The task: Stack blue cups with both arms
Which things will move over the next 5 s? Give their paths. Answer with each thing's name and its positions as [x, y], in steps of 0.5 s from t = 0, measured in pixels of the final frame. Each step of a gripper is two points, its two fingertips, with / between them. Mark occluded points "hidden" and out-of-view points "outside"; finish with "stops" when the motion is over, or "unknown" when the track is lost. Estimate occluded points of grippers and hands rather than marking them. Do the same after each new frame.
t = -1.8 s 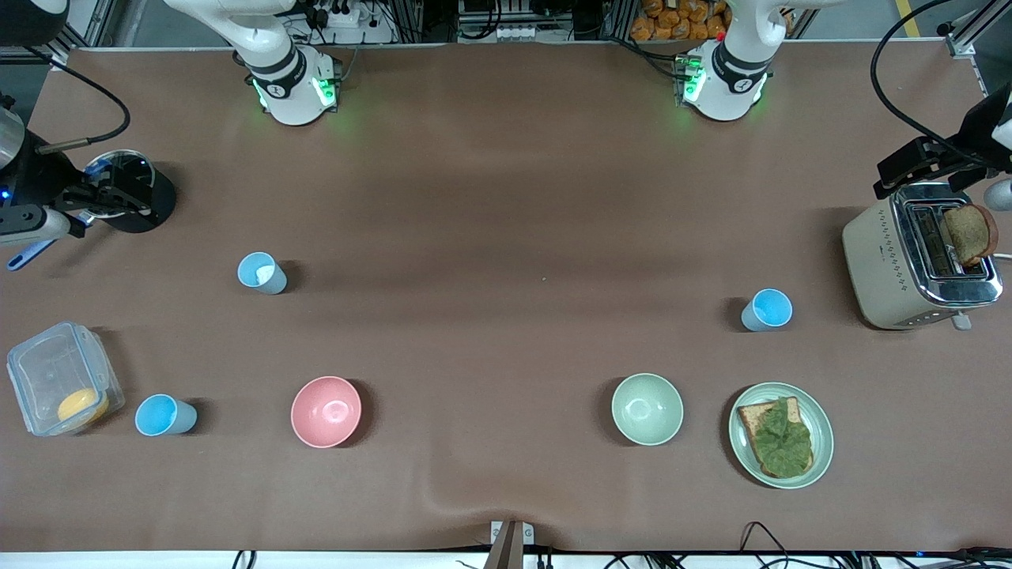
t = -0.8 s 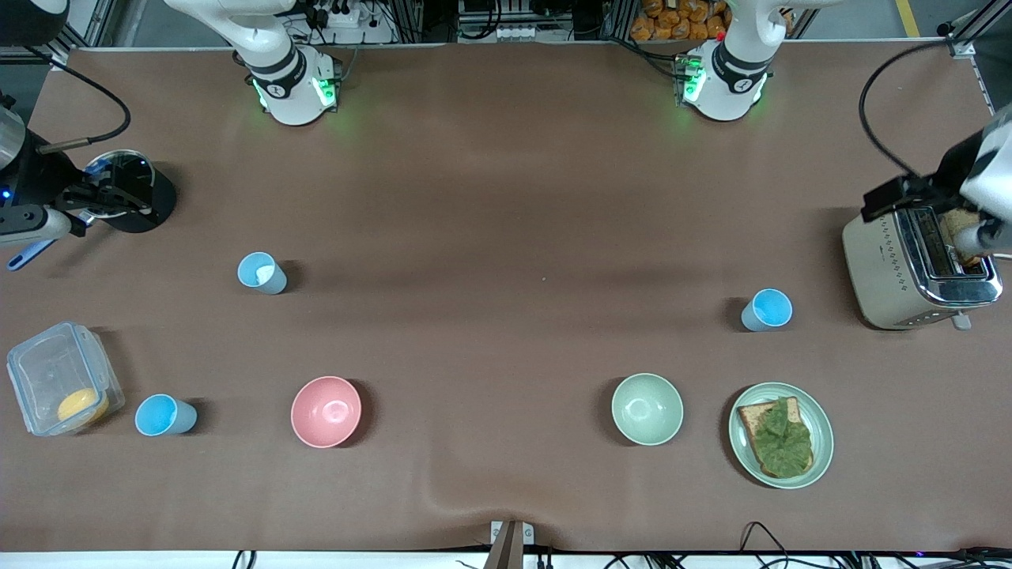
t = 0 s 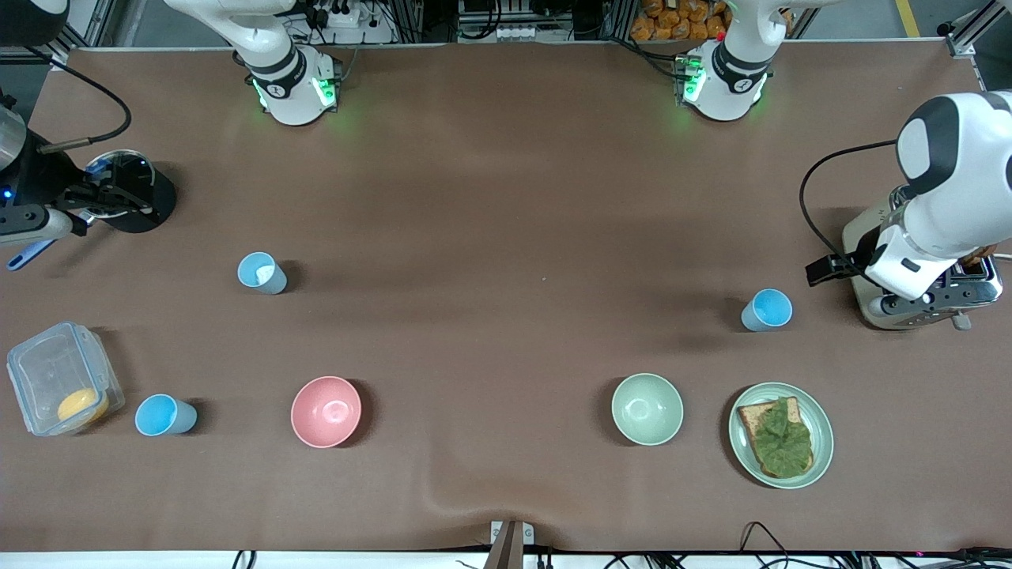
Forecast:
pale blue cup: [261, 273] [261, 273] [261, 273] [261, 273] [262, 273] [263, 273] [263, 273] [263, 273] [263, 276] [265, 280] [317, 276]
bright blue cup: [767, 310] [767, 310] [767, 310] [767, 310] [767, 310] [769, 310] [781, 313] [783, 313] [780, 310] [790, 302] [807, 289]
robot's left gripper: [811, 283]/[861, 275] [790, 300]/[837, 292] [772, 305]/[815, 298] [761, 307]/[802, 301] [770, 307]/[786, 304] [779, 309]/[781, 309] [793, 315]/[795, 315] [798, 312]/[801, 312] [796, 311]/[798, 310] [806, 301]/[808, 301] [823, 288]/[825, 288]
robot's right gripper: [90, 230]/[156, 219] [97, 238]/[161, 227] [149, 275]/[205, 265] [200, 282]/[248, 274] [197, 289]/[242, 280] [195, 288]/[238, 280] [207, 287]/[248, 279] [217, 283]/[256, 276] [234, 282]/[247, 279] [245, 282]/[247, 282] [293, 283]/[295, 283]

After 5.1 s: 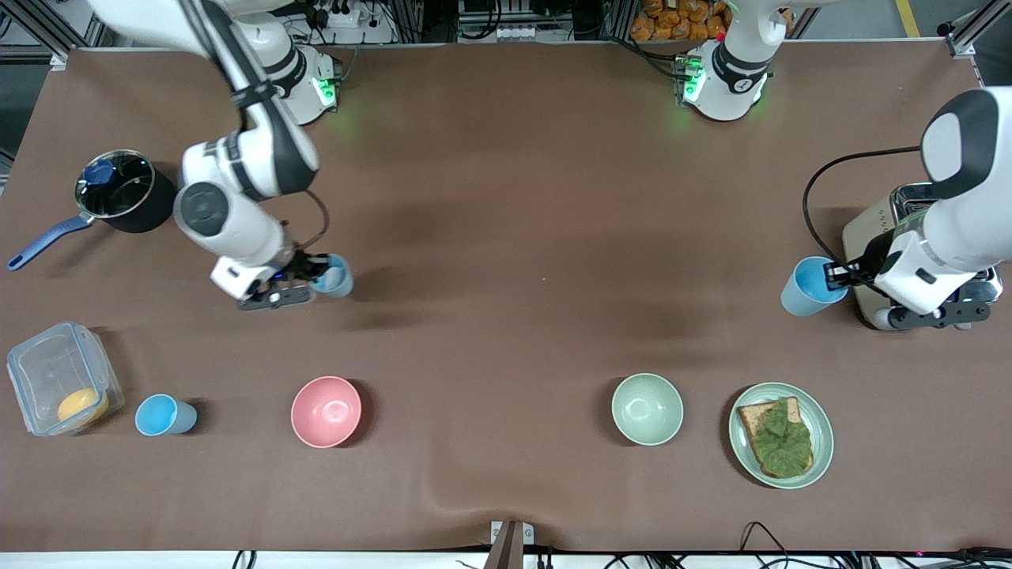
pale blue cup: [331, 275] [442, 240] [503, 226] stops
bright blue cup: [811, 286] [813, 279] [798, 280] [788, 284] [777, 286] [724, 274] [674, 261] [616, 248] [554, 235] [507, 226] [503, 224]
robot's left gripper: [829, 286]/[832, 285] [832, 278]/[835, 278] [814, 281]/[817, 281] [805, 286]/[807, 286] [795, 287]/[798, 287] [740, 275]/[742, 275] [690, 260]/[693, 260] [609, 234]/[612, 234] [552, 216]/[555, 216] [528, 216]/[530, 215] [516, 203]/[518, 202]
robot's right gripper: [311, 278]/[312, 278] [419, 241]/[420, 241] [485, 222]/[487, 222] [481, 225]/[491, 225] [459, 230]/[483, 230] [428, 225]/[471, 225] [336, 237]/[387, 236] [205, 244]/[260, 245] [143, 246]/[199, 247] stops

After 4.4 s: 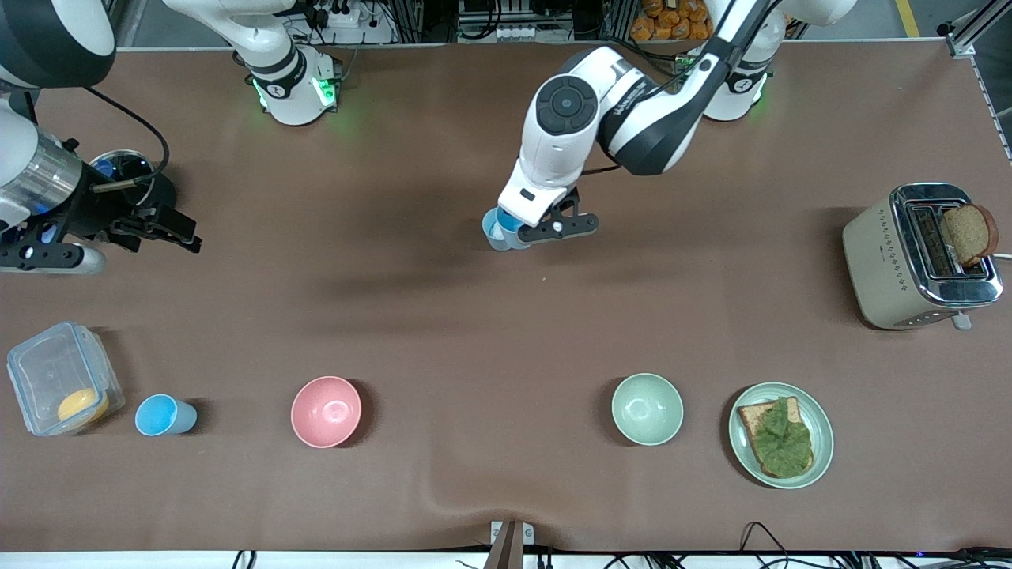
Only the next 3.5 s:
robot's left gripper: [533, 217]/[536, 217] [520, 205]/[522, 204] [512, 208]/[514, 208] [509, 208]/[516, 207] [495, 220]/[534, 213] [700, 280]/[754, 267] [847, 247]/[906, 235] [859, 219]/[921, 206]

